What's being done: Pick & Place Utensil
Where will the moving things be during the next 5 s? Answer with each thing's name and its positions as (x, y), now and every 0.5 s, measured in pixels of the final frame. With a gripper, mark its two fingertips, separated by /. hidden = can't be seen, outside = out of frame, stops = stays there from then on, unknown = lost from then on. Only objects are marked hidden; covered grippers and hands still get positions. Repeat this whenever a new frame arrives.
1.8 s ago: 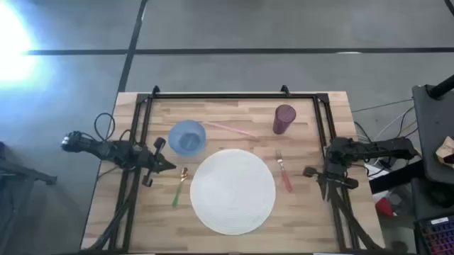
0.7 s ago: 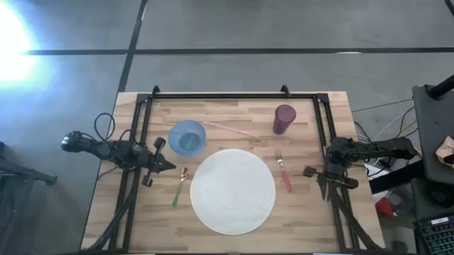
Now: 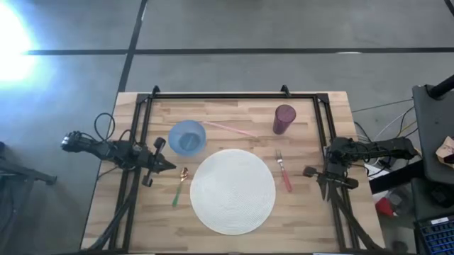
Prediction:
robot's left gripper: (176, 169)/(176, 169) (176, 169)/(176, 169) (176, 169)/(176, 169) (176, 168)/(176, 168) (178, 163)/(177, 166) (179, 146)/(178, 155) (169, 125)/(172, 132) (164, 110)/(171, 115) (170, 113)/(177, 117) (173, 113)/(180, 116) (174, 118)/(181, 122)
robot's right gripper: (327, 201)/(325, 200) (327, 201)/(325, 200) (327, 201)/(325, 200) (327, 201)/(325, 200) (327, 201)/(324, 200) (327, 201)/(325, 200) (329, 200)/(327, 199) (316, 186)/(314, 185) (310, 181)/(307, 179) stops

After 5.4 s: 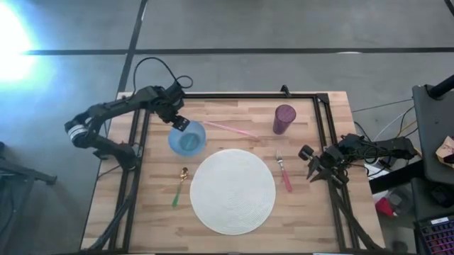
blue plastic bowl: (187, 138) (187, 138) (188, 138) (189, 138) (189, 137) (193, 136) (201, 147) (211, 164) (223, 179) (230, 187) (230, 189)
robot's left gripper: (174, 120)/(180, 125) (174, 123)/(180, 127) (175, 126)/(180, 129) (178, 128)/(178, 128) (177, 126)/(177, 126) (179, 123)/(179, 123) (189, 138)/(189, 138) (196, 154)/(196, 154) (209, 169)/(209, 169) (215, 178)/(215, 178) (213, 180)/(213, 180)
robot's right gripper: (309, 181)/(307, 179) (309, 180)/(306, 178) (309, 180)/(306, 178) (308, 180)/(305, 178) (307, 181)/(305, 179) (307, 181)/(305, 179) (307, 180)/(305, 178) (305, 178)/(303, 176) (305, 178)/(303, 176) (300, 180)/(298, 179) (299, 181)/(297, 180)

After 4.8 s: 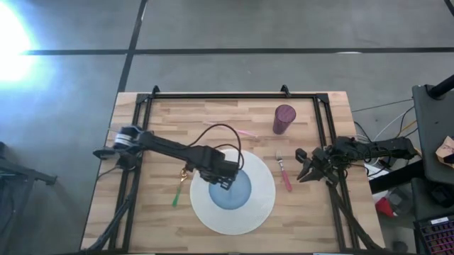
robot's left gripper: (213, 178)/(213, 178) (213, 181)/(213, 181) (215, 180)/(215, 181) (214, 180)/(216, 181) (213, 179)/(217, 182) (209, 174)/(214, 178) (216, 164)/(220, 169) (232, 165)/(234, 170) (225, 159)/(227, 163) (212, 146)/(213, 150) (208, 141)/(209, 144)
robot's right gripper: (299, 181)/(297, 180) (299, 181)/(297, 180) (299, 181)/(297, 180) (299, 181)/(297, 180) (299, 181)/(297, 180) (300, 181)/(298, 179) (304, 178)/(302, 177) (311, 162)/(310, 159) (307, 129)/(307, 126) (311, 111)/(314, 105) (322, 97)/(328, 91)

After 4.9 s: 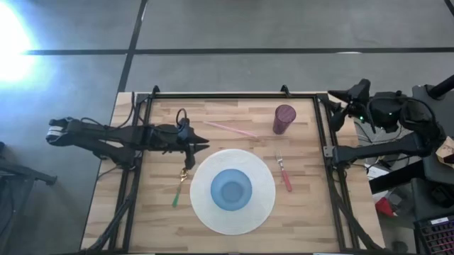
purple plastic cup: (284, 119) (284, 119) (284, 119) (284, 119) (284, 119) (284, 119) (284, 119) (285, 118) (285, 113) (280, 114) (273, 120)
robot's left gripper: (208, 141)/(209, 145) (207, 141)/(208, 145) (207, 142)/(208, 146) (207, 142)/(208, 146) (207, 142)/(208, 146) (207, 142)/(208, 146) (207, 142)/(208, 146) (206, 142)/(207, 146) (204, 144)/(205, 147) (202, 145)/(203, 148) (200, 144)/(201, 147)
robot's right gripper: (320, 99)/(326, 93) (310, 97)/(317, 91) (300, 95)/(306, 91) (294, 102)/(299, 98) (291, 108)/(295, 104) (289, 110)/(293, 107) (289, 112)/(292, 109) (291, 111)/(291, 110) (293, 104)/(293, 104) (290, 107)/(290, 107) (281, 111)/(281, 110)

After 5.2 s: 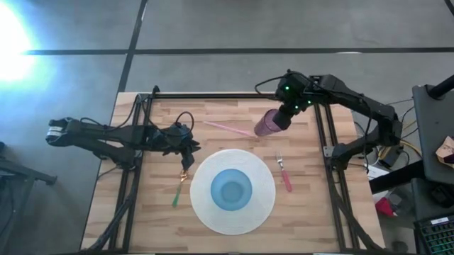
purple plastic cup: (270, 123) (270, 137) (270, 145) stops
robot's right gripper: (278, 115)/(278, 114) (274, 127)/(275, 127) (271, 134)/(271, 133) (268, 135)/(269, 135) (268, 133)/(268, 132) (270, 133)/(270, 133) (269, 135)/(270, 131) (270, 132)/(270, 126) (278, 123)/(279, 118) (290, 127)/(292, 121) (298, 150)/(301, 145)

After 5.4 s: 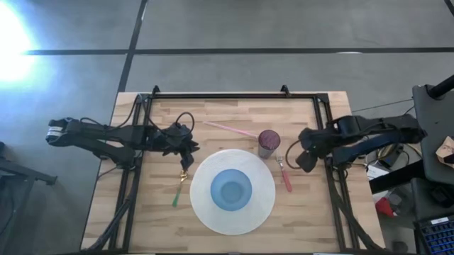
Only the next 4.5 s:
robot's right gripper: (302, 162)/(307, 158) (294, 174)/(298, 171) (293, 188)/(296, 186) (286, 189)/(288, 187) (285, 185)/(289, 181) (293, 184)/(300, 179) (288, 183)/(295, 179) (284, 184)/(291, 180) stops

